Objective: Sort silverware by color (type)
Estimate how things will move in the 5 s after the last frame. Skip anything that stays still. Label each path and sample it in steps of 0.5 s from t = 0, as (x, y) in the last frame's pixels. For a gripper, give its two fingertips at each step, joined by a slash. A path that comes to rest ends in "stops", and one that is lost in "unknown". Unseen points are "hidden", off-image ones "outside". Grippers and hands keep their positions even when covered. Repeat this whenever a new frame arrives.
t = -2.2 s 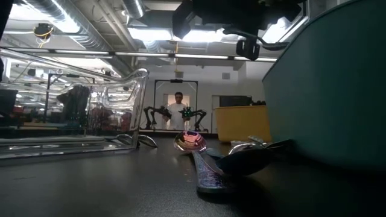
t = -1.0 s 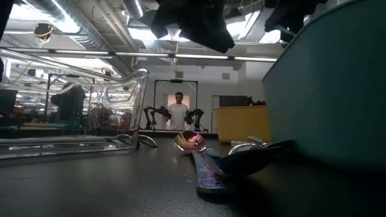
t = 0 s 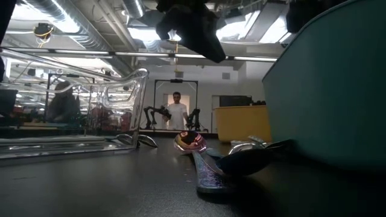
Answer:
left gripper: (218, 62)/(226, 57) (218, 62)/(226, 57) (218, 62)/(226, 57) (218, 62)/(226, 57) (218, 62)/(226, 57) (221, 62)/(230, 56) (225, 62)/(234, 54) (229, 61)/(239, 52) (227, 92)/(239, 83) (225, 122)/(239, 114) (225, 133)/(237, 127)
right gripper: (335, 66)/(339, 63) (338, 99)/(343, 96) (338, 110)/(343, 107) (337, 115)/(347, 112) (336, 115)/(348, 112) (330, 99)/(342, 96) (323, 79)/(334, 76) (317, 59)/(326, 57) (304, 49)/(319, 52) (291, 38)/(312, 47) (287, 38)/(309, 48)

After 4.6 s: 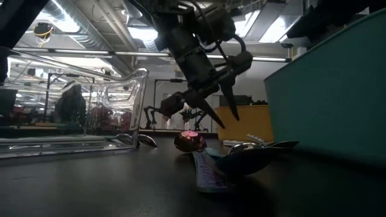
yellow plastic bin: (258, 124) (258, 124) (258, 124) (258, 124) (258, 124) (258, 124) (258, 124) (260, 124) (264, 125) stops
metal spoon with white handle: (271, 145) (271, 145) (271, 145) (271, 145) (269, 144) (265, 144) (262, 143) (260, 143) (258, 142) (260, 142) (263, 144)
metal spoon with white handle: (248, 146) (248, 146) (248, 146) (248, 146) (245, 147) (241, 147) stops
left gripper: (224, 128)/(239, 121) (225, 135)/(237, 128) (225, 141)/(235, 136) (225, 147)/(233, 143) (222, 147)/(229, 144) (222, 146)/(229, 144) (224, 146)/(230, 144) (228, 145)/(233, 143) (233, 142)/(236, 141) (231, 142)/(238, 140) (230, 142)/(242, 139)
right gripper: (288, 36)/(311, 46) (286, 39)/(308, 48) (284, 41)/(305, 51) (282, 44)/(303, 53) stops

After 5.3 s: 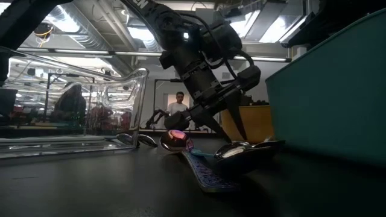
teal plastic bin: (334, 96) (334, 96) (335, 96) (336, 96) (337, 96) (337, 96) (343, 96) stops
metal spoon with white handle: (265, 145) (258, 144) (251, 144) (247, 144) (256, 130) (270, 97) (285, 72) (264, 61) (191, 42) (124, 40) (83, 75)
left gripper: (232, 143)/(247, 140) (232, 144)/(244, 141) (233, 144)/(242, 142) (235, 144)/(242, 142) (247, 133)/(253, 130) (266, 111)/(270, 107) (283, 89)/(287, 85) (268, 76)/(271, 73) (200, 46)/(206, 44) (146, 38)/(150, 36) (102, 76)/(106, 74)

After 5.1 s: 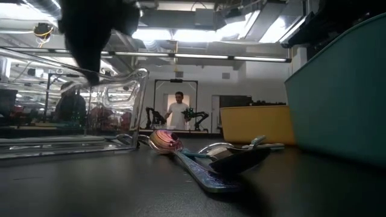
teal plastic bin: (343, 96) (343, 96) (343, 96) (343, 96) (343, 96) (343, 96) (343, 96) (343, 96) (347, 97) (350, 97) (351, 97)
metal spoon with white handle: (75, 84) (64, 113) (57, 119) (55, 131) stops
left gripper: (93, 85)/(97, 83) (80, 111)/(85, 109) (71, 117)/(75, 115) (68, 119)/(73, 115) (70, 119)/(75, 115) (71, 119)/(76, 115) (76, 118)/(81, 114) (79, 117)/(85, 113) (81, 116)/(87, 113) stops
right gripper: (282, 44)/(303, 53) (284, 37)/(306, 43) (284, 36)/(307, 41) (284, 36)/(307, 41) (277, 19)/(301, 28) (250, 9)/(272, 11) (227, 50)/(243, 46) (222, 98)/(237, 98) (235, 123)/(254, 124) (245, 135)/(266, 135) (244, 138)/(265, 140)

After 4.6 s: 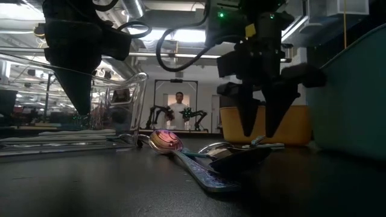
iridescent rainbow spoon: (190, 161) (190, 161) (190, 161) (182, 162) stops
metal spoon with white handle: (232, 148) (231, 148) (230, 148) (217, 143) (217, 143) (223, 140) (216, 96) (201, 78) (187, 60) (168, 42) (147, 27)
left gripper: (83, 117)/(89, 114) (83, 117)/(89, 114) (84, 117)/(89, 114) (85, 117)/(90, 114) (85, 106)/(91, 104) (92, 75)/(98, 74) (93, 60)/(99, 58) (108, 51)/(114, 44) (123, 41)/(129, 29) (140, 32)/(146, 16) (156, 25)/(162, 8)
right gripper: (247, 137)/(269, 137) (244, 139)/(264, 141) (248, 145)/(265, 146) (255, 145)/(261, 145) (255, 145)/(262, 145) (261, 142)/(267, 143) (254, 104)/(259, 104) (240, 91)/(245, 90) (226, 78)/(232, 77) (207, 63)/(214, 64) (184, 49)/(191, 51)

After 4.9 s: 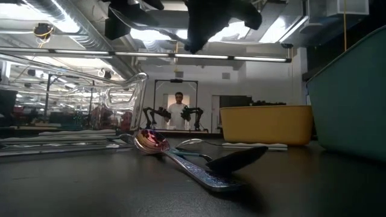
metal spoon with white handle: (148, 29) (142, 19) (138, 16) (139, 17) (130, 8) (122, 5) (116, 12) (108, 9) (100, 15) (86, 26) (67, 52)
left gripper: (156, 25)/(162, 8) (154, 25)/(162, 8) (148, 27)/(154, 12) (133, 18)/(137, 11) (134, 13)/(138, 8) (132, 10)/(135, 7) (127, 13)/(130, 9) (125, 11)/(128, 8) (118, 16)/(122, 12) (118, 37)/(123, 35) (91, 64)/(96, 62)
right gripper: (187, 51)/(194, 52) (174, 40)/(180, 43) (170, 38)/(177, 42) (169, 37)/(176, 42) (156, 26)/(162, 30) (150, 22)/(158, 27) (147, 18)/(159, 26) (148, 20)/(159, 29) (160, 15)/(169, 33) (190, 27)/(200, 33) (211, 33)/(221, 36)

